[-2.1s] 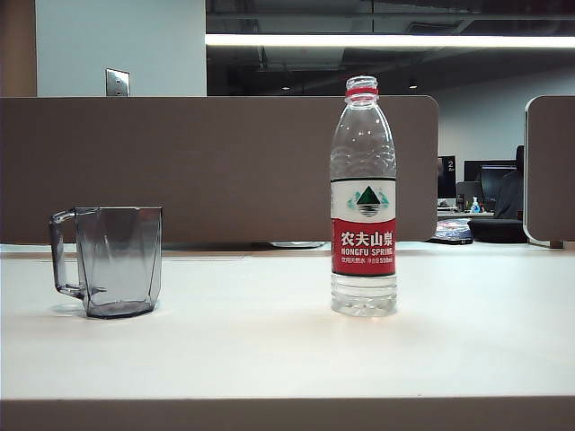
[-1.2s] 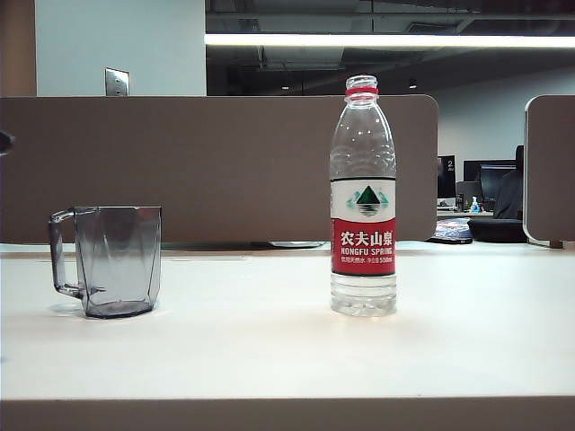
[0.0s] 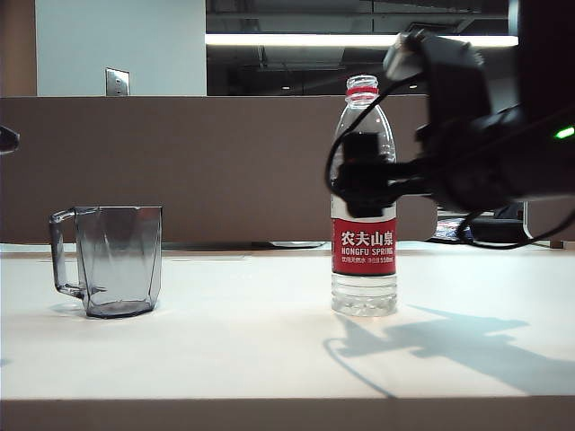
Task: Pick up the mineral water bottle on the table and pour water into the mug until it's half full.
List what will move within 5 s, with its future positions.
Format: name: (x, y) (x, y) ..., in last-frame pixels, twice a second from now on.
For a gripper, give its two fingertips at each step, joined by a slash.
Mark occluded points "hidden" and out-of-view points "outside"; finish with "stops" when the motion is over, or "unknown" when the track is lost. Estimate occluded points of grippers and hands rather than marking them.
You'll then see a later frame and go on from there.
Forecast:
clear water bottle with red label: (364, 198) (364, 198) (352, 193) (340, 188) (289, 179) (252, 169) (231, 173) (229, 183) (231, 184) (235, 180) (238, 169)
robot's left gripper: (3, 135)/(3, 135) (3, 136)/(3, 136) (3, 136)/(3, 136) outside outside stops
robot's right gripper: (340, 189)/(411, 187) (322, 209)/(391, 210) (327, 204)/(372, 206) (313, 200)/(353, 200) (263, 196)/(298, 181) (244, 196)/(269, 171) (220, 208)/(236, 176) (229, 210)/(234, 173) (239, 209)/(237, 171) (245, 208)/(240, 170) (246, 192)/(240, 154)

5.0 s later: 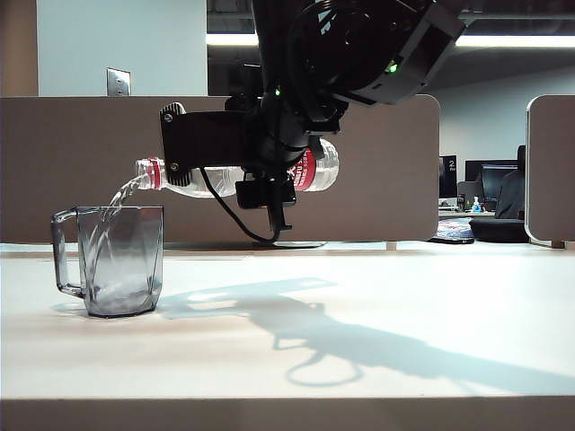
clear water bottle with red label: (238, 169) (243, 169) (246, 172) (248, 176) (257, 173) (274, 169) (291, 195) (326, 197) stops
robot's right gripper: (246, 192)/(240, 154) (250, 191)/(244, 153) (253, 191)/(246, 153) (255, 202)/(249, 162) (253, 198)/(263, 163) (262, 185)/(293, 167) (265, 204)/(298, 198) (299, 199)/(335, 203) (285, 211)/(349, 215) (316, 182)/(389, 191) (405, 119)/(434, 131)

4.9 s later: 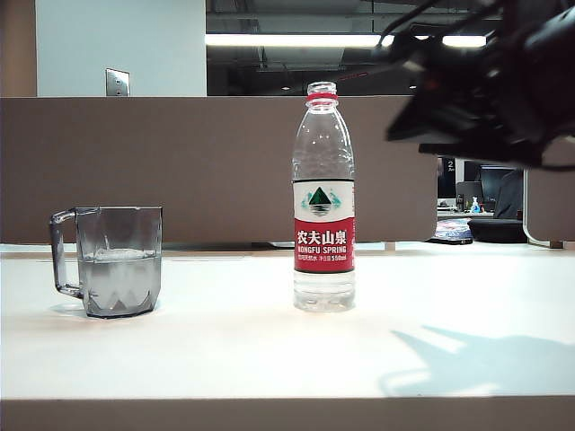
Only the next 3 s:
robot's right gripper: (388, 130)/(429, 145) (484, 20)/(485, 21) outside outside outside outside outside

